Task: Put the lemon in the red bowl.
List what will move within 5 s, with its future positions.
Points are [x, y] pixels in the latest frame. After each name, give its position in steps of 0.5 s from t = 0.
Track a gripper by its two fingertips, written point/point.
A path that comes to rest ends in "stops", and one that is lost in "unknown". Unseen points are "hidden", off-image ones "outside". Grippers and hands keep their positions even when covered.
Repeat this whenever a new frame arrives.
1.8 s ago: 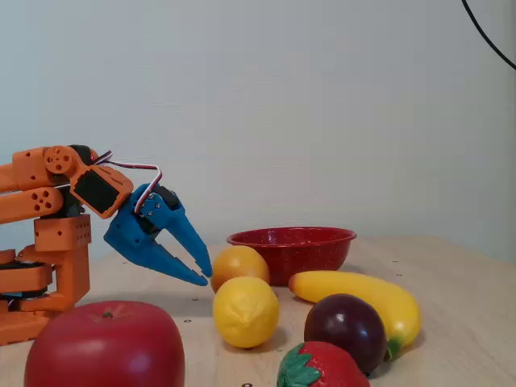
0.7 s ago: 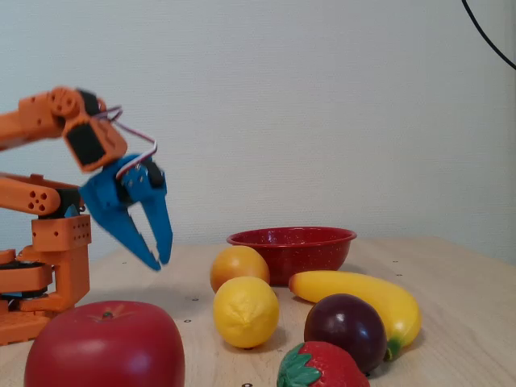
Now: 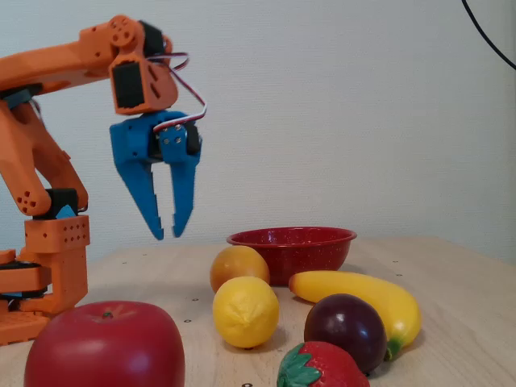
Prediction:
yellow lemon: [246, 312] [246, 312] [246, 312] [246, 312] [246, 312] [246, 312] [246, 312] [246, 312] [236, 307] [223, 301] [236, 240]
blue robot gripper: [160, 239]/[177, 236] [180, 259]/[261, 224] [195, 285]/[315, 233] [202, 316]/[325, 267] [209, 336]/[331, 286] [210, 340]/[327, 297] [210, 340]/[317, 308] [210, 340]/[305, 320] [200, 331]/[288, 320] [189, 319]/[268, 317] [207, 260]/[278, 251]

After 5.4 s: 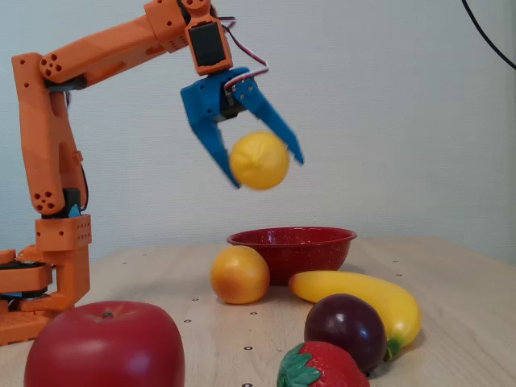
yellow lemon: [259, 160] [274, 154] [279, 183] [285, 220] [296, 252] [297, 252] [299, 252] [305, 253] [310, 254] [314, 254] [318, 254]
blue robot gripper: [239, 188]/[302, 164] [264, 183]/[305, 146] [276, 210]/[297, 168] [277, 244]/[302, 206] [275, 216]/[310, 181] [258, 201]/[278, 179] [241, 185]/[247, 177] [222, 254]/[227, 246] [223, 263]/[227, 254] [217, 270]/[221, 261] [209, 280]/[213, 273]

